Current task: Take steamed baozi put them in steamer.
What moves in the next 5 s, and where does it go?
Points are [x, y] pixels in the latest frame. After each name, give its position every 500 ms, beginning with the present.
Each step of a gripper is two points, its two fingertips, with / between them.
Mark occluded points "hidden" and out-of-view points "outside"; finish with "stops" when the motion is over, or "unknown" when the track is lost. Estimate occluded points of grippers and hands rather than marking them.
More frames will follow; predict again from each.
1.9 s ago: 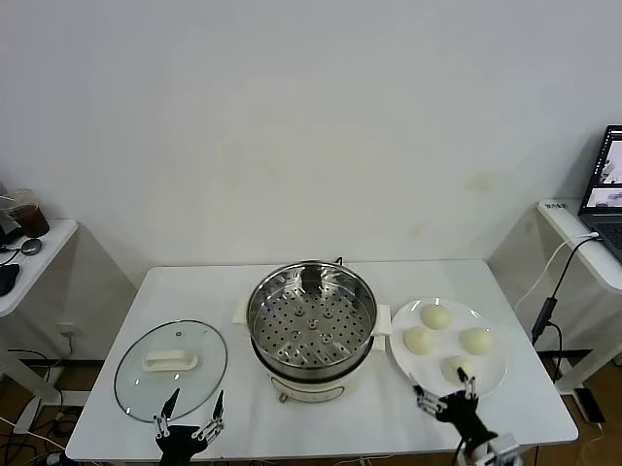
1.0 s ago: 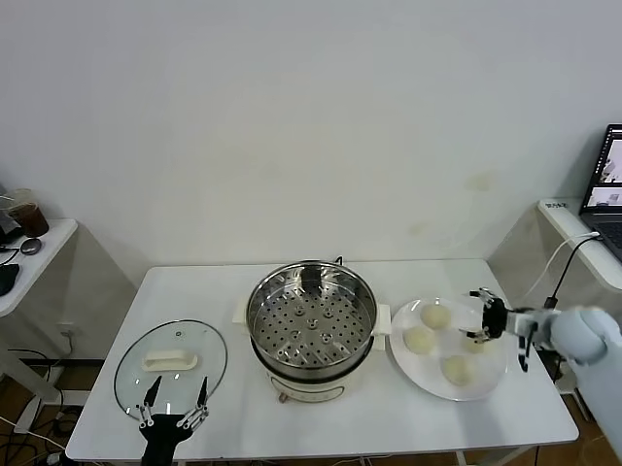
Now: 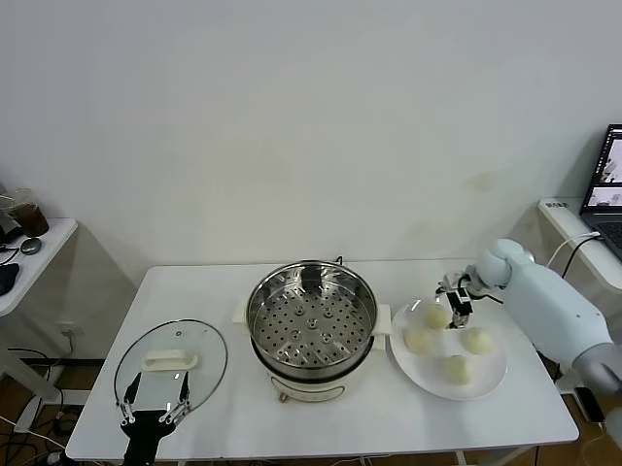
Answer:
white steamed bun: [435, 317] [435, 317] [433, 300] [431, 279] [375, 279] [314, 287] [308, 291] stops
robot's left gripper: [139, 373]/[185, 372] [134, 373]/[180, 372] [132, 371]/[178, 370] [139, 367]/[185, 367] [137, 365]/[182, 366] [125, 365]/[172, 365] [124, 363]/[170, 362] [121, 362]/[168, 361] [121, 354]/[168, 354] [131, 354]/[177, 355] [123, 356]/[171, 358]
robot's right gripper: [435, 299]/[445, 328] [432, 305]/[439, 329] [433, 308]/[439, 325] [429, 277]/[437, 295] [362, 247]/[375, 265] [302, 286]/[322, 297] [298, 290]/[320, 296] [291, 285]/[324, 295] [345, 263]/[372, 292] [430, 296]/[448, 330] [435, 320]/[449, 352]

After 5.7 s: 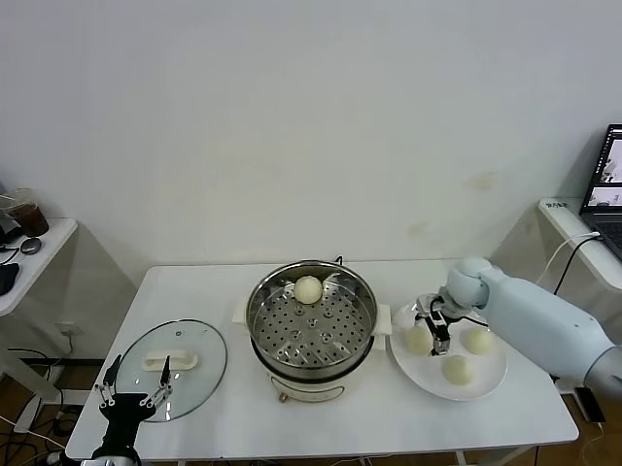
white steamed bun: [419, 340] [418, 337] [419, 315] [394, 290] [321, 295] [282, 308] [278, 315] stops
robot's left gripper: [119, 356]/[167, 356] [117, 355]/[165, 356] [120, 350]/[168, 352] [133, 340]/[179, 344] [127, 336]/[174, 339] [122, 336]/[169, 338] [119, 334]/[167, 336] [123, 329]/[170, 332] [131, 330]/[177, 334] [124, 334]/[170, 337] [114, 336]/[162, 339]
robot's right gripper: [415, 326]/[427, 355] [414, 330]/[421, 349] [420, 319]/[426, 334] [393, 266]/[399, 284] [310, 281]/[314, 300] [280, 303]/[283, 321] [276, 302]/[279, 332] [318, 284]/[327, 319] [423, 300]/[440, 336] [461, 338]/[478, 374] [465, 349]/[478, 384]

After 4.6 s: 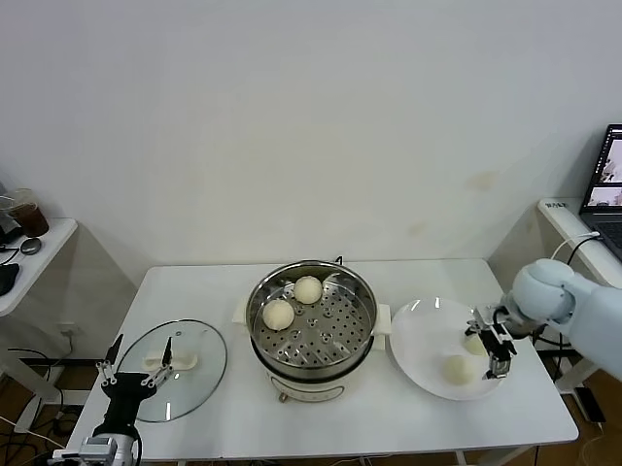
white steamed bun: [458, 370] [458, 369] [458, 368] [444, 334] [422, 279] [328, 294] [308, 322] [311, 338] stops
robot's left gripper: [121, 335]/[169, 338] [113, 336]/[161, 339] [115, 335]/[163, 338] [117, 332]/[165, 335] [122, 329]/[170, 333] [111, 332]/[160, 335] [103, 334]/[152, 335] [101, 336]/[151, 337] [105, 334]/[154, 335] [111, 327]/[159, 330] [125, 328]/[171, 332]
robot's right gripper: [464, 341]/[480, 378] [462, 349]/[475, 384] [454, 357]/[463, 382] [455, 351]/[462, 370] [419, 273]/[427, 293] [323, 285]/[340, 303] [291, 323]/[314, 331] [299, 337]/[323, 340] [294, 327]/[333, 334] [348, 269]/[377, 296] [447, 292]/[465, 325]

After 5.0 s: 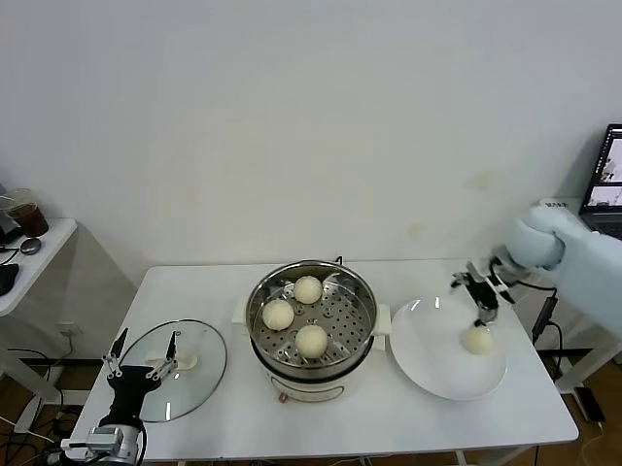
white steamed bun: [477, 341] [477, 341] [477, 341] [476, 335] [462, 303] [393, 280] [362, 288] [345, 304] [339, 310] stops
robot's left gripper: [125, 328]/[171, 332] [120, 331]/[167, 335] [118, 333]/[166, 336] [118, 331]/[165, 334] [118, 327]/[166, 331] [125, 324]/[172, 329] [114, 326]/[162, 329] [110, 327]/[158, 330] [105, 325]/[155, 328] [108, 325]/[157, 328] [115, 327]/[163, 328]
robot's right gripper: [447, 292]/[465, 325] [479, 318]/[494, 350] [473, 323]/[487, 354] [471, 329]/[479, 349] [466, 304]/[473, 323] [394, 265]/[402, 286] [342, 283]/[348, 304] [339, 298]/[342, 318] [338, 287]/[342, 321] [345, 258]/[342, 296] [366, 225]/[343, 260]

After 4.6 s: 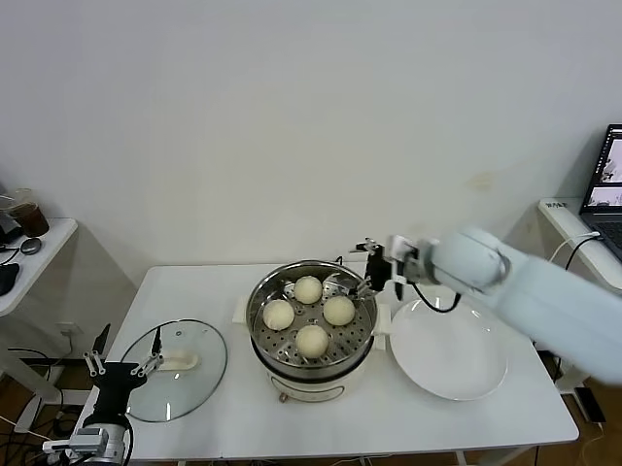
glass lid with white handle: [171, 370] [171, 370] [171, 370] [171, 370] [171, 370] [171, 370] [171, 370] [158, 355] [154, 328] [210, 309] [271, 302]
robot's left gripper: [108, 325]/[157, 327] [115, 327]/[164, 329] [102, 328]/[148, 339] [141, 346]/[157, 367] [154, 342]/[160, 363] [164, 330]/[167, 351] [168, 333]/[170, 343] [163, 331]/[163, 334] [144, 294]/[146, 297] [183, 263]/[185, 267] [257, 258]/[259, 261]
robot's right gripper: [347, 252]/[341, 290] [374, 228]/[347, 262] [472, 301]/[431, 314] [515, 346]/[471, 348] [521, 364]/[477, 364] [515, 370]/[471, 371] [508, 372]/[465, 373] [500, 375]/[457, 377] [484, 377]/[443, 383] [472, 379]/[431, 387] [464, 378]/[424, 387]

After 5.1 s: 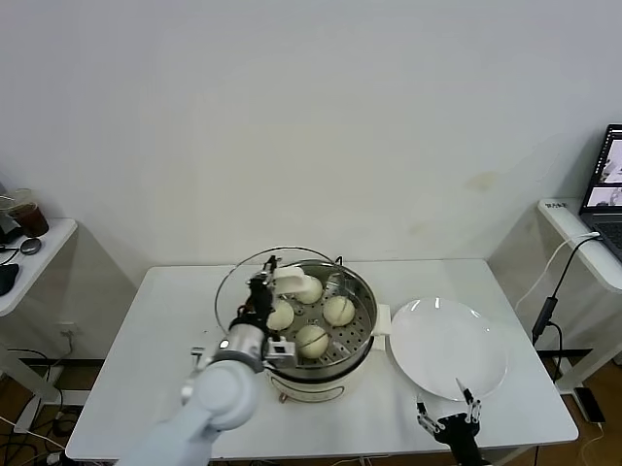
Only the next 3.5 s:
glass lid with white handle: [281, 302] [306, 306] [310, 311] stops
robot's left gripper: [268, 257]/[269, 261] [299, 261]/[299, 265] [304, 269]/[304, 273] [308, 272]/[308, 276] [307, 270]/[309, 282] [287, 283]/[306, 312] [196, 334]/[242, 349] [163, 394]/[208, 397]
robot's right gripper: [462, 378]/[423, 387] [460, 379]/[421, 389] [457, 380]/[418, 390] [456, 382]/[418, 392] [456, 382]/[417, 392] [457, 385]/[418, 395] [454, 387]/[414, 398] [447, 397]/[408, 407]

